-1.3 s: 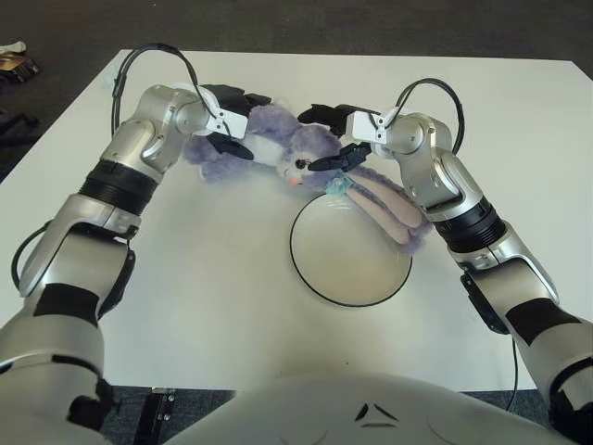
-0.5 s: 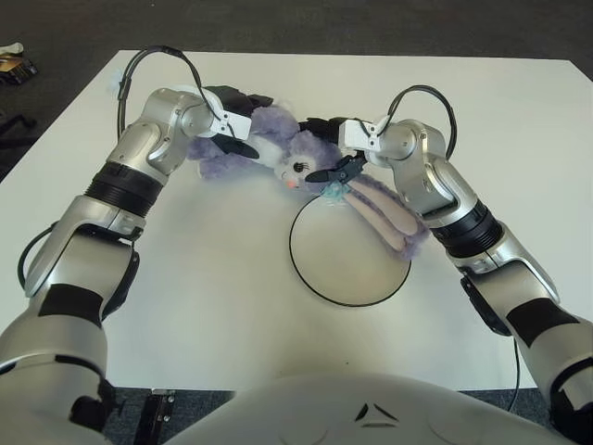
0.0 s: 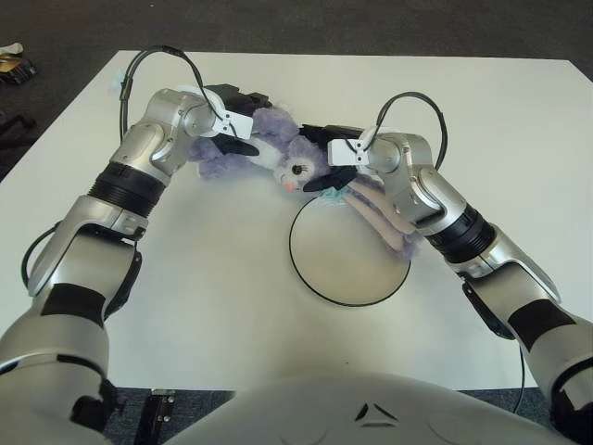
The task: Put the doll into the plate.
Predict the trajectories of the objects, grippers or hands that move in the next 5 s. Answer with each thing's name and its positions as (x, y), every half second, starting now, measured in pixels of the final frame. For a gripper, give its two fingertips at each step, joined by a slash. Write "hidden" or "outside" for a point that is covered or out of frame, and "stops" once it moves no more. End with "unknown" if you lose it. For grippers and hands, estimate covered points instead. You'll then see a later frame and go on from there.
purple plush rabbit: (287, 161) (288, 163) (289, 165) (291, 167) (294, 167) (298, 167) (303, 166) (309, 163) (319, 155) (325, 146) (328, 141)
left gripper: (258, 153)/(272, 106) (255, 153)/(272, 108) (251, 152)/(271, 111) (249, 152)/(271, 113) (253, 153)/(272, 115) (255, 151)/(273, 116) (254, 146)/(269, 117) (252, 141)/(263, 117) (251, 134)/(258, 116) (249, 129)/(256, 116) (253, 126)/(257, 116)
right gripper: (303, 189)/(299, 133) (305, 189)/(301, 134) (307, 188)/(303, 136) (310, 188)/(305, 137) (316, 187)/(308, 139) (322, 185)/(312, 139) (327, 181)/(318, 136) (335, 174)/(325, 130) (344, 165)/(334, 120) (350, 158)/(342, 112) (354, 153)/(346, 107)

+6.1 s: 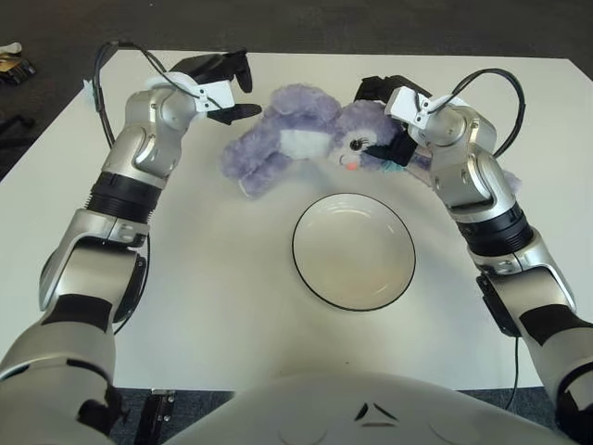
purple plush rabbit: (337, 139) (347, 132) (359, 132) (372, 144) (385, 159) (392, 177) (396, 187) (394, 199) (397, 210) (400, 216) (400, 218)
left gripper: (261, 109)/(247, 92) (254, 102)/(236, 86) (238, 99)/(220, 82) (230, 97)/(211, 82) (224, 95)/(204, 83) (225, 98)/(206, 85) (228, 96)/(208, 83) (228, 97)/(208, 83) (229, 98)/(211, 83) stops
right gripper: (364, 150)/(355, 104) (378, 146)/(367, 95) (394, 150)/(382, 97) (415, 161)/(395, 105) (436, 174)/(409, 115) (447, 195)/(416, 131) (449, 205)/(417, 140) (450, 219)/(416, 154) (452, 230)/(416, 163) (453, 233)/(415, 167) (452, 234)/(416, 170)

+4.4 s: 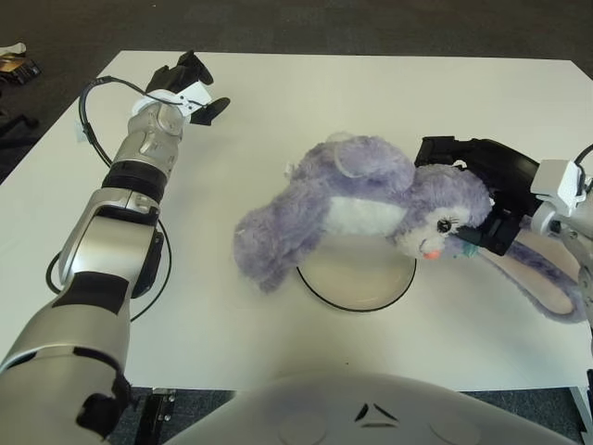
left gripper: (230, 99)/(212, 83) (231, 98)/(213, 83) (231, 98)/(214, 83) (232, 99)/(215, 83) (233, 100)/(216, 83) (234, 100)/(219, 83) (236, 99)/(221, 82) (237, 98)/(224, 82) (256, 92)/(247, 83) (253, 77)/(250, 72) (248, 85)/(246, 75)
right gripper: (453, 233)/(415, 167) (453, 234)/(416, 170) (449, 236)/(415, 172) (443, 235)/(413, 174) (436, 229)/(411, 172) (444, 220)/(419, 167) (452, 210)/(426, 162) (461, 201)/(434, 157) (473, 190)/(443, 146) (470, 190)/(441, 146) (464, 181)/(441, 137)

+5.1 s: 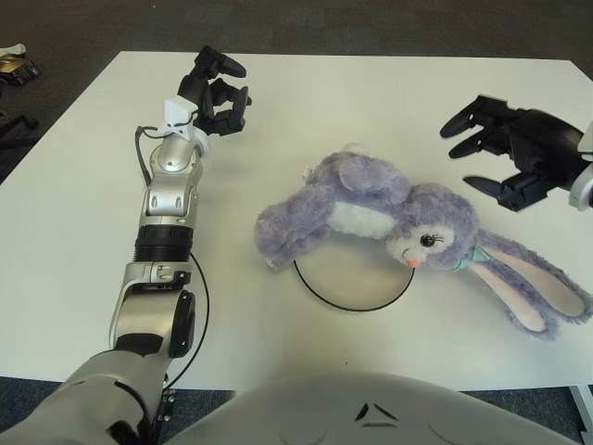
left gripper: (246, 87)/(246, 75) (246, 95)/(246, 78) (243, 118)/(240, 101) (239, 118)/(238, 102) (240, 123)/(241, 108) (241, 128)/(244, 115) (242, 130)/(245, 118) (244, 133)/(248, 121) stops
right gripper: (463, 179)/(441, 135) (469, 123)/(473, 112) (481, 125)/(482, 121) (479, 133)/(473, 128) (473, 141)/(466, 136) (466, 150)/(460, 144) (459, 154)/(454, 149) (466, 149)/(460, 144) (476, 143)/(470, 138) (500, 138)/(496, 134) (521, 141)/(517, 135)

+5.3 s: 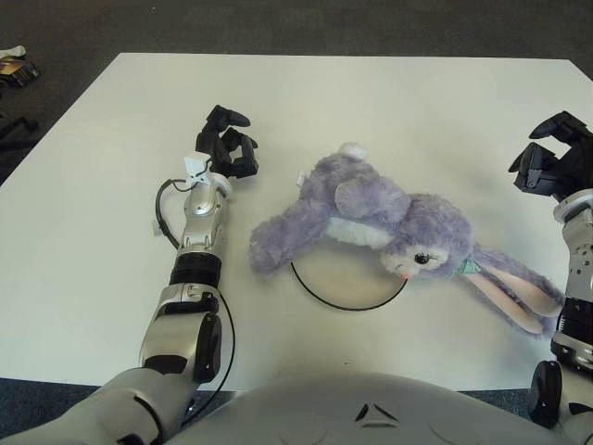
right gripper: (533, 144)/(529, 136) (553, 152)/(556, 148) (554, 153)/(562, 148) (564, 160)/(570, 155) (588, 167)/(590, 161) outside outside outside (582, 202)/(583, 195) (555, 192)/(557, 187) (528, 182)/(532, 179)

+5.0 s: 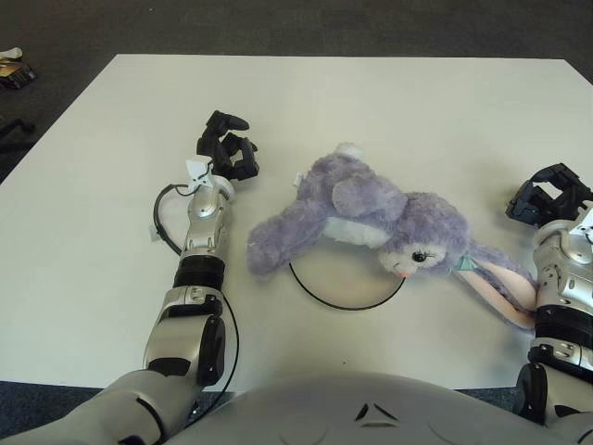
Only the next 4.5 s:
purple plush rabbit: (386, 229) (385, 225) (384, 225) (379, 223) (372, 221) (362, 218) (351, 216) (342, 214) stops
white plate with black rim: (349, 250) (349, 248) (349, 248) (347, 247) (342, 246) (334, 244) (327, 242) (321, 240) stops
right gripper: (528, 182)/(532, 179) (511, 174)/(514, 171) (501, 171)/(502, 167) (490, 167)/(490, 163) (478, 165)/(477, 161) (467, 164)/(466, 160) (455, 163)/(454, 159) (445, 162)/(444, 158) stops

